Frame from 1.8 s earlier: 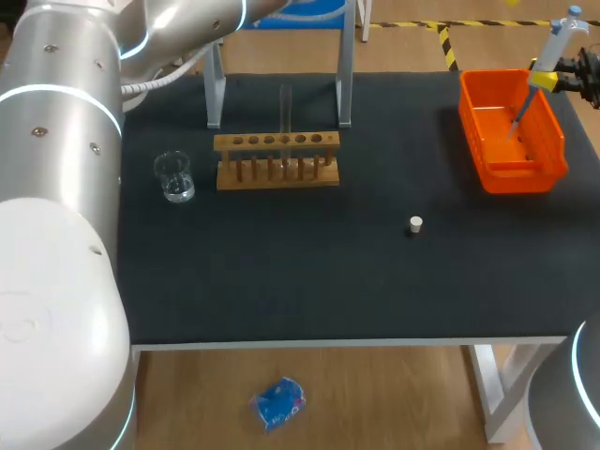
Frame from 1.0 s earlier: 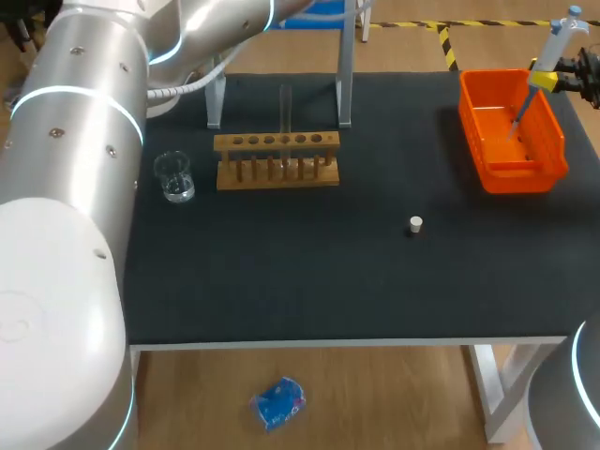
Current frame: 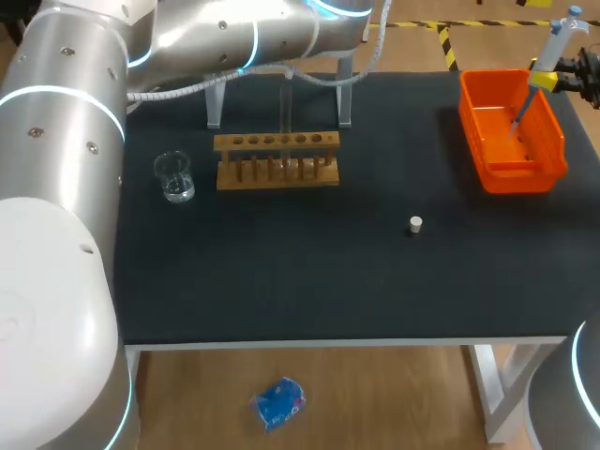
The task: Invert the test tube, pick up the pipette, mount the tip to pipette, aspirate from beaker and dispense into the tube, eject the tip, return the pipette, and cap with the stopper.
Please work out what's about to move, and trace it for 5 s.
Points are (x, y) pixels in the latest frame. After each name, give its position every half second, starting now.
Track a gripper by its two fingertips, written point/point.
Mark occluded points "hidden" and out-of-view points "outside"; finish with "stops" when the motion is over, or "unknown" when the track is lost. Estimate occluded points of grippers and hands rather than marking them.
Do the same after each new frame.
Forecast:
robot's left gripper: outside (566, 4)/(566, 4) (565, 8)/(565, 8) (566, 14)/(566, 14) (565, 17)/(565, 17) (563, 21)/(563, 21) (562, 24)/(562, 24) (562, 22)/(562, 22) (561, 16)/(561, 16) outside outside

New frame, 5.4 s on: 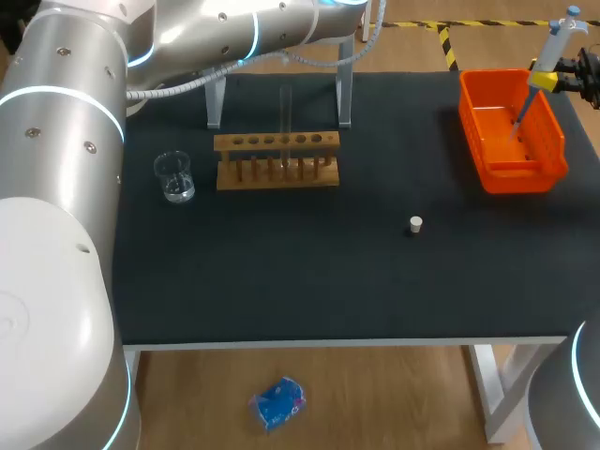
clear pipette tip: (515, 130) (515, 130) (515, 131) (516, 133) (502, 147) (491, 145) (487, 127) (481, 137) hidden hidden hidden
robot's left gripper: outside (566, 2)/(566, 2) (561, 12)/(561, 12) (560, 21)/(560, 21) (563, 28)/(563, 28) (562, 23)/(562, 23) outside outside (518, 6)/(523, 31) (495, 26)/(503, 55) (493, 27)/(503, 58)

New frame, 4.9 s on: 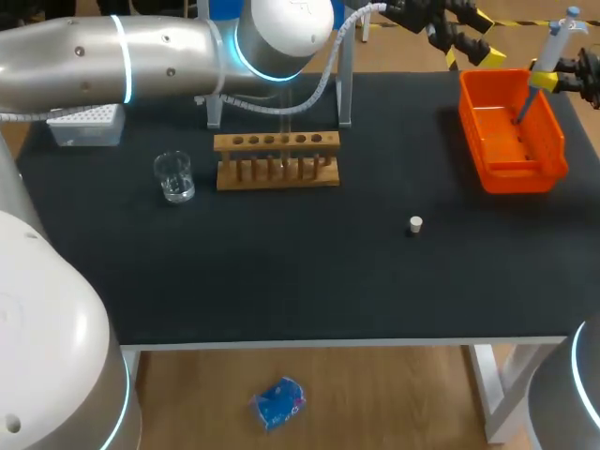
grey and blue pipette: (548, 60) (548, 60) (548, 60) (548, 60) (549, 60) (550, 59) (551, 57) (537, 66) (502, 94) (466, 124) (438, 146)
robot's left gripper: (493, 28)/(504, 58) (469, 25)/(484, 60) (412, 67)/(430, 104) (387, 98)/(396, 135) (368, 120)/(381, 155) (361, 130)/(376, 167) stops
robot's right gripper: (529, 74)/(527, 66) (529, 74)/(527, 66) (529, 74)/(527, 66) (529, 74)/(527, 66) (529, 74)/(527, 66) (529, 74)/(527, 66) (530, 74)/(528, 65) (519, 85)/(516, 76) (482, 109)/(480, 100) (454, 143)/(450, 135) (418, 165)/(416, 156)

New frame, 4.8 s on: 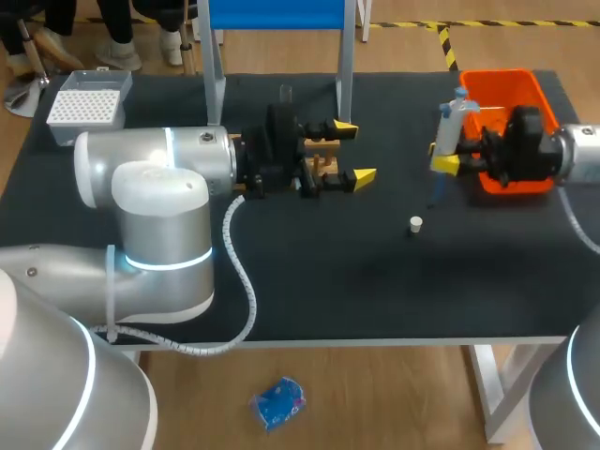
grey and blue pipette: (448, 141) (424, 153) (397, 161) (373, 156) (362, 154) (359, 154) stops
robot's left gripper: (359, 133)/(375, 170) (359, 132)/(375, 170) (358, 133)/(375, 170) (358, 132)/(374, 170) (358, 132)/(375, 170) (358, 132)/(375, 170) (361, 139)/(371, 162) (364, 145)/(368, 155) stops
robot's right gripper: (430, 160)/(427, 151) (405, 175)/(402, 164) (380, 182)/(376, 171) (354, 177)/(351, 166) (343, 175)/(340, 165) (341, 177)/(338, 166) (339, 178)/(336, 167) (339, 178)/(336, 167) (342, 188)/(334, 155) (369, 178)/(365, 139) (434, 154)/(433, 119)

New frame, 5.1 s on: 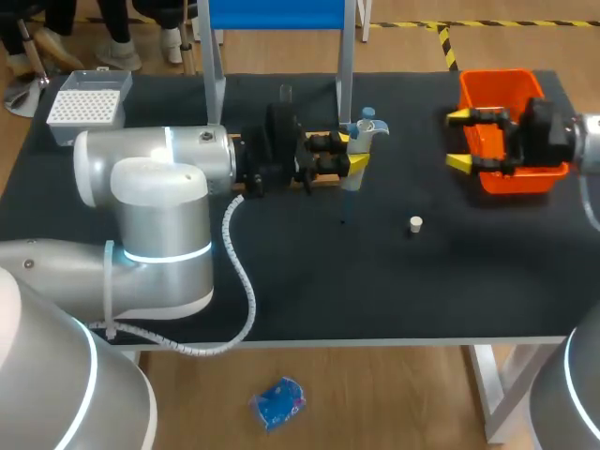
grey and blue pipette: (357, 157) (357, 157) (357, 157) (356, 147) (354, 137) (302, 142) (270, 152) (256, 146) (219, 125) (153, 105) (111, 89)
robot's left gripper: (364, 145)/(369, 156) (364, 145)/(369, 156) (364, 145)/(369, 156) (364, 145)/(369, 156) (360, 125)/(365, 135) (309, 124)/(316, 133) (267, 141)/(275, 150) (262, 139)/(270, 149) (223, 107)/(231, 118) (144, 89)/(152, 99) (100, 67)/(108, 76)
robot's right gripper: (445, 158)/(445, 123) (476, 203)/(471, 167) (462, 213)/(460, 177) stops

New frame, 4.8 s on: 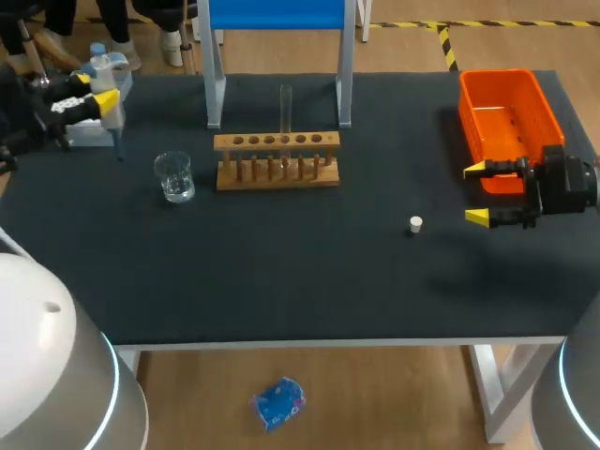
grey and blue pipette: (109, 95) (114, 80) (120, 65) (124, 53) (144, 38) (161, 24) (177, 16) (196, 13) (209, 15) (213, 13) (217, 12)
robot's left gripper: (106, 79)/(114, 89) (111, 52)/(118, 61) (123, 43)/(130, 51) (121, 43)/(129, 51) (149, 25)/(157, 32) (162, 13)/(171, 19) outside/(186, 1) outside (205, 1)/(216, 5) stops

